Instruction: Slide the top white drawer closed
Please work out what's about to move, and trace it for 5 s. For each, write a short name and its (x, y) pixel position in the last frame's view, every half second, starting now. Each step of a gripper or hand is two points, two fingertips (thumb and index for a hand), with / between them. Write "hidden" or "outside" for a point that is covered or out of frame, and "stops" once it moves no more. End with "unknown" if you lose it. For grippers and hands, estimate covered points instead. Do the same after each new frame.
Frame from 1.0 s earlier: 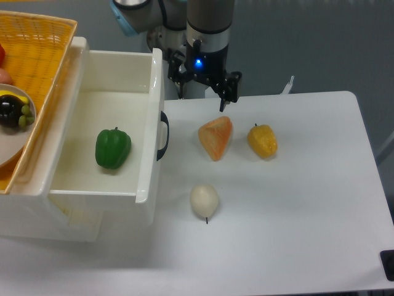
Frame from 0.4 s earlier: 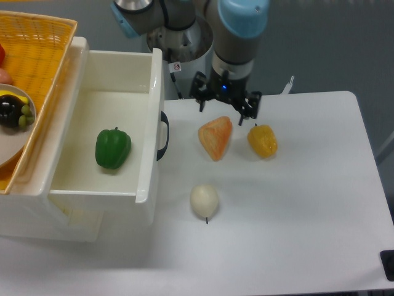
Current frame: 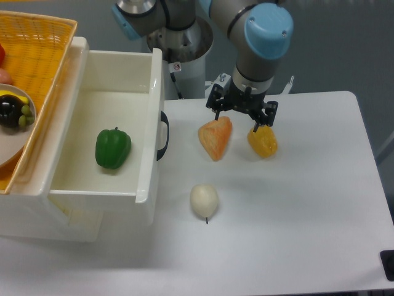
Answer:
white drawer with black handle: (108, 133) (108, 133) (108, 133) (108, 133) (108, 133) (108, 133) (108, 133) (107, 133) (102, 135) (96, 136) (92, 135)
green bell pepper: (113, 149) (113, 149) (113, 149) (113, 149) (113, 149) (113, 149) (113, 149) (111, 149) (105, 150) (99, 151) (95, 151)
gripper: (254, 127)/(219, 117) (257, 133)/(221, 127) (251, 147)/(216, 145) (235, 153)/(201, 149) (227, 157)/(194, 152) (220, 159)/(187, 153) (213, 161)/(181, 154) (211, 161)/(178, 154) (206, 161)/(173, 154) (200, 162)/(168, 154) (196, 163)/(163, 156)

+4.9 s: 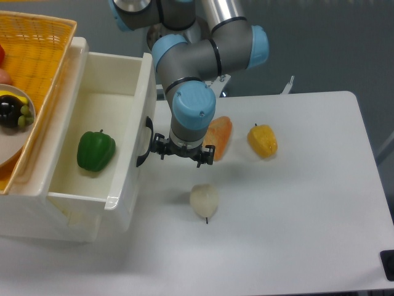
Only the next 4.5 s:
white drawer with black handle: (94, 136) (89, 135) (83, 133) (76, 133) (67, 132) (56, 132) (49, 131) stops
green bell pepper: (96, 151) (90, 150) (83, 148) (77, 147) (67, 147) (55, 147) hidden hidden hidden hidden
human hand: outside outside outside outside outside outside outside outside (174, 234)/(191, 223) (178, 216)/(196, 198)
gripper: (198, 163)/(164, 156) (192, 163)/(159, 155) (185, 158)/(152, 150) (178, 157)/(145, 149) (169, 157)/(136, 148) (158, 156)/(125, 147) (150, 155)/(117, 146) (149, 154)/(116, 144) (175, 156)/(141, 147) (228, 147)/(194, 137)

